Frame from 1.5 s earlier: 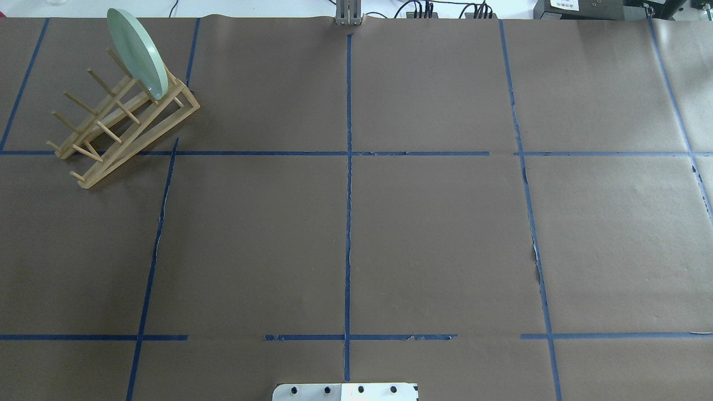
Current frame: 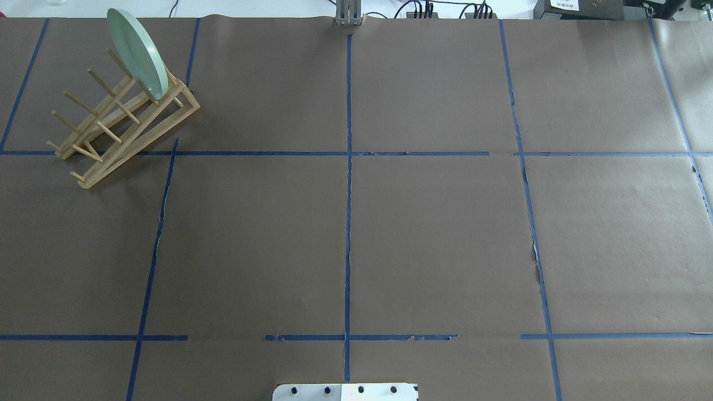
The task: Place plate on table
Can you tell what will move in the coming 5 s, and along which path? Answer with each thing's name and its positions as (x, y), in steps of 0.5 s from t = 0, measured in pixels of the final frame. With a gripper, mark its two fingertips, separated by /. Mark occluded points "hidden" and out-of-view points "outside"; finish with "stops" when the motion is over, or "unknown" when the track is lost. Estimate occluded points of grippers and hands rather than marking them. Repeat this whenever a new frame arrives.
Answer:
pale green plate: (138, 53) (138, 53) (138, 53) (138, 53) (138, 53) (135, 49) (113, 20) (158, 11) (226, 61) (232, 152) (235, 211)
robot's left gripper: outside outside (77, 20)/outside (115, 33)/outside (121, 30)/(128, 3) (126, 16)/(126, 14) outside outside (247, 13)/(248, 12) (273, 133)/(274, 133) (276, 195)/(277, 195)

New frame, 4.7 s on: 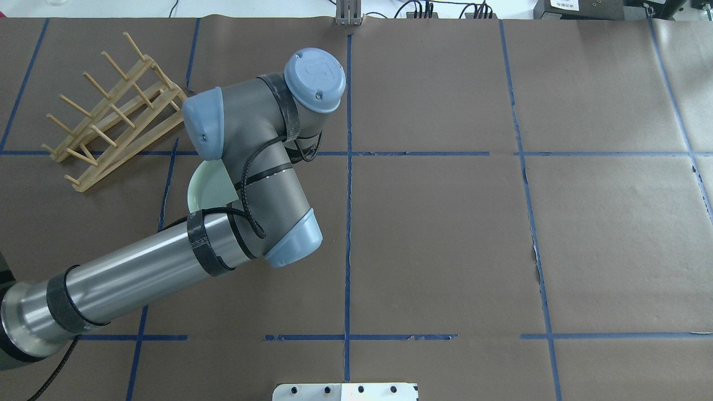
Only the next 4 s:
pale green plate: (235, 194) (235, 220) stops
robot's left gripper: (274, 171)/(275, 171) (276, 204)/(278, 203) (262, 197)/(287, 195) (186, 111)/(234, 114) (6, 63)/(49, 78) outside outside outside outside

